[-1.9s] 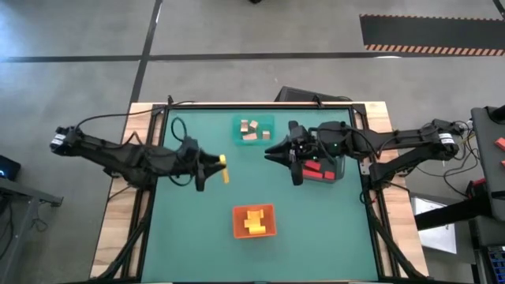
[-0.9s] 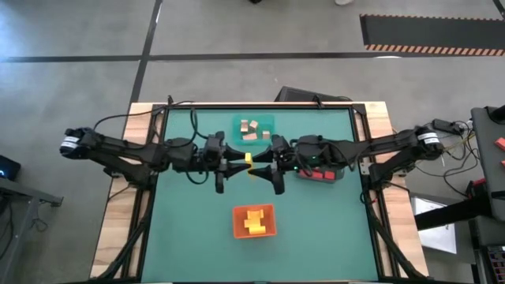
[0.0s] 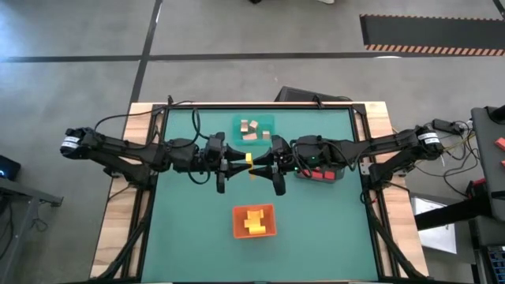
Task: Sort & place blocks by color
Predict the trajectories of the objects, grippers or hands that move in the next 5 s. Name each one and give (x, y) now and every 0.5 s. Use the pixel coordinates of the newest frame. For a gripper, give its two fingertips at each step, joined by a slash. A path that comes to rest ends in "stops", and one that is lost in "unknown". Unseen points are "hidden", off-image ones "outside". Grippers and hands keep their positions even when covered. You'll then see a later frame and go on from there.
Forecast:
long yellow block: (250, 166) (259, 169) (269, 173) (271, 188) (262, 205) (255, 216) (253, 222) stops
robot's left gripper: (250, 158)/(251, 165) (250, 157)/(251, 167) (231, 153)/(231, 164) (219, 138)/(222, 148) (217, 135)/(219, 146) (205, 126)/(207, 135) (206, 126)/(208, 136) (206, 126)/(208, 136) (212, 156)/(210, 167) (211, 173)/(210, 177) (202, 178)/(202, 178)
robot's right gripper: (249, 168)/(250, 163) (251, 169)/(251, 164) (268, 175)/(269, 170) (271, 195)/(272, 190) (267, 205)/(268, 200) (257, 224)/(257, 218) (258, 229)/(257, 223) (257, 231)/(256, 222) (252, 215)/(252, 208) (248, 195)/(248, 191) (271, 165)/(271, 164)

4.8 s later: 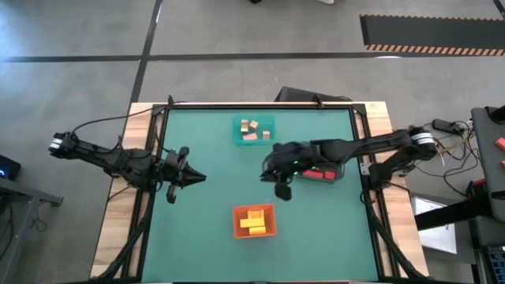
robot's right gripper: (259, 180)/(259, 178) (286, 151)/(286, 150) (310, 146)/(310, 145) (329, 141)/(330, 140) (324, 147)/(324, 146) (319, 153)/(319, 152) (317, 157)/(317, 156) stops

